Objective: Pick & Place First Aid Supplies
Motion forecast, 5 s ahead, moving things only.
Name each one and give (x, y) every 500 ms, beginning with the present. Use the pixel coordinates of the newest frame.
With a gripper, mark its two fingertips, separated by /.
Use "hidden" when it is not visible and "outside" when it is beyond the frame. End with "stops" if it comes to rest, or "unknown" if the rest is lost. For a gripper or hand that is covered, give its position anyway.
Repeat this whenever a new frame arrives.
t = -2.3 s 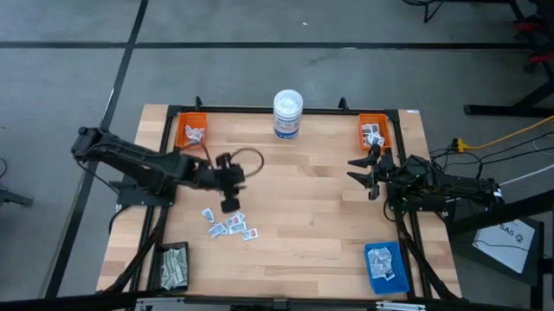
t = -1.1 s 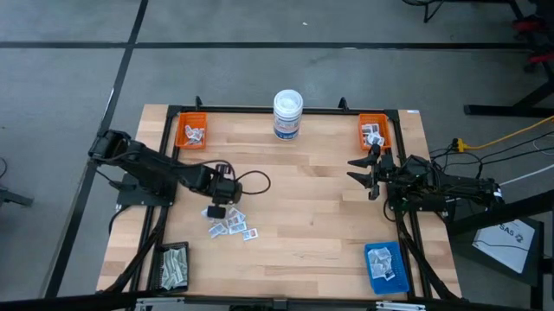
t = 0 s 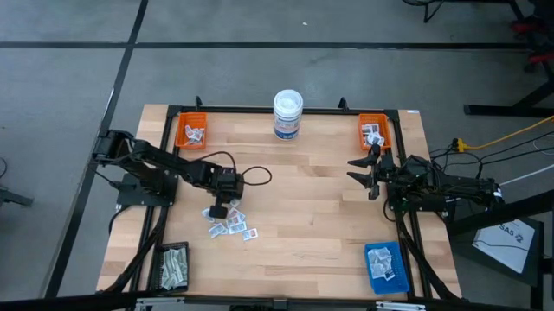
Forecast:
white and blue wipe packet: (233, 200) (240, 187) hidden hidden hidden hidden hidden hidden hidden (194, 134) (194, 134)
robot's left gripper: (232, 200)/(232, 200) (242, 186)/(242, 186) (238, 153)/(238, 153) (219, 129)/(219, 129) (194, 129)/(194, 129) (191, 128)/(191, 128) (187, 123)/(190, 124) (191, 124)/(196, 127) (223, 139)/(227, 144) (231, 176)/(233, 181) (218, 206)/(219, 211)

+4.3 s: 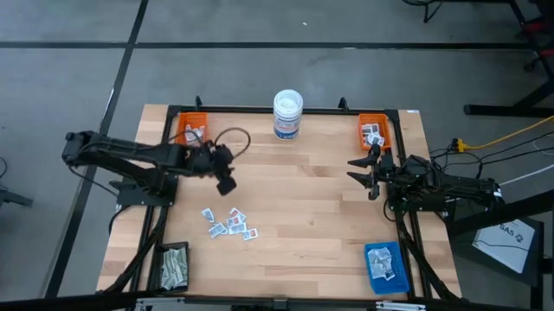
robot's left gripper: (232, 163)/(234, 168) (222, 198)/(224, 204) (211, 219)/(211, 225) (211, 221)/(211, 227) (209, 220)/(210, 225) (212, 215)/(213, 219) (218, 216)/(218, 216) (228, 203)/(228, 203) (227, 173)/(227, 173) (208, 142)/(208, 142) (189, 124)/(189, 124)

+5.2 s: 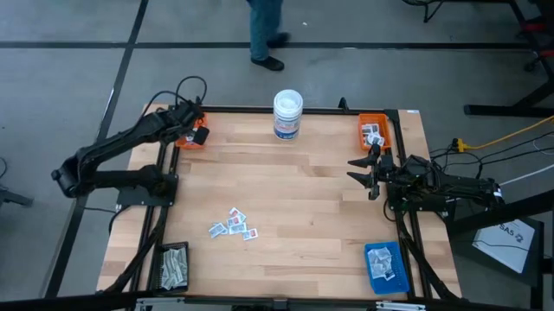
robot's left gripper: (185, 123)/(187, 123) (191, 127)/(197, 131) (224, 152)/(227, 157) (233, 204)/(233, 210) (223, 231)/(222, 238) (214, 228)/(213, 237) (214, 228)/(214, 237) (213, 232)/(213, 234) (218, 229)/(218, 229) (227, 208)/(227, 208) (233, 174)/(233, 174)

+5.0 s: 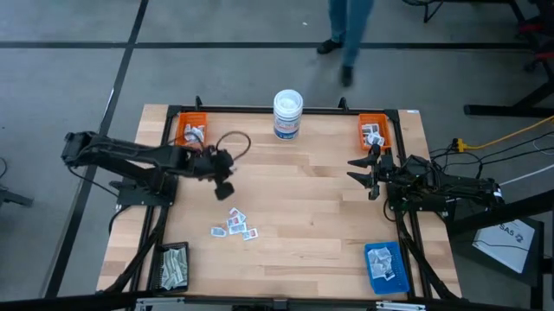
robot's left gripper: (233, 174)/(233, 174) (216, 142)/(216, 142) (191, 127)/(192, 127) (187, 123)/(192, 128) (199, 133)/(204, 139) (218, 169)/(220, 177) (217, 206)/(216, 215) (220, 224)/(219, 233) (221, 229)/(220, 237) (222, 229)/(222, 233) (224, 227)/(224, 227)

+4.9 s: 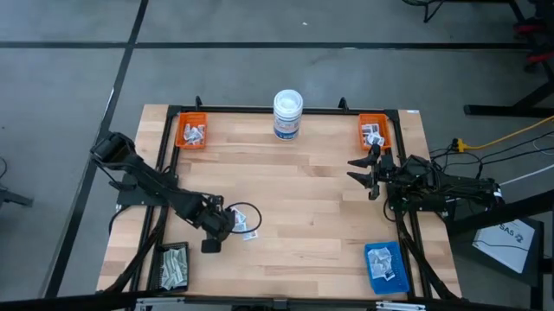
white and blue wipe packet: hidden hidden (229, 183) hidden hidden hidden hidden hidden hidden hidden (199, 129)
robot's left gripper: (223, 229)/(223, 229) (230, 211)/(230, 211) (230, 184)/(230, 184) (222, 157)/(222, 157) (210, 133)/(210, 133) (198, 122)/(198, 122) (191, 117)/(192, 118) (188, 115)/(194, 120) (213, 140)/(217, 145) (230, 180)/(231, 187) (237, 213)/(236, 220)

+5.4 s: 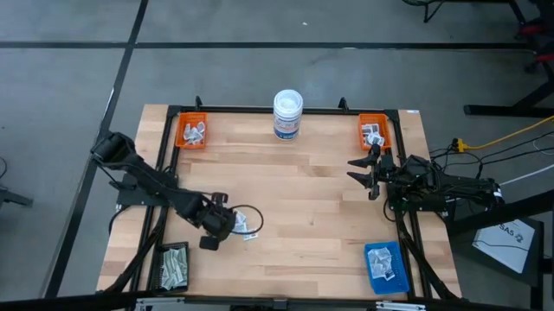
robot's left gripper: (227, 221)/(225, 228) (229, 218)/(226, 224) (231, 223)/(228, 229) (227, 228)/(227, 229) (228, 226)/(228, 226) (232, 208)/(232, 208) (229, 179)/(229, 179) (219, 146)/(219, 146) (202, 126)/(203, 126) (196, 131)/(196, 131) (194, 131)/(198, 135)

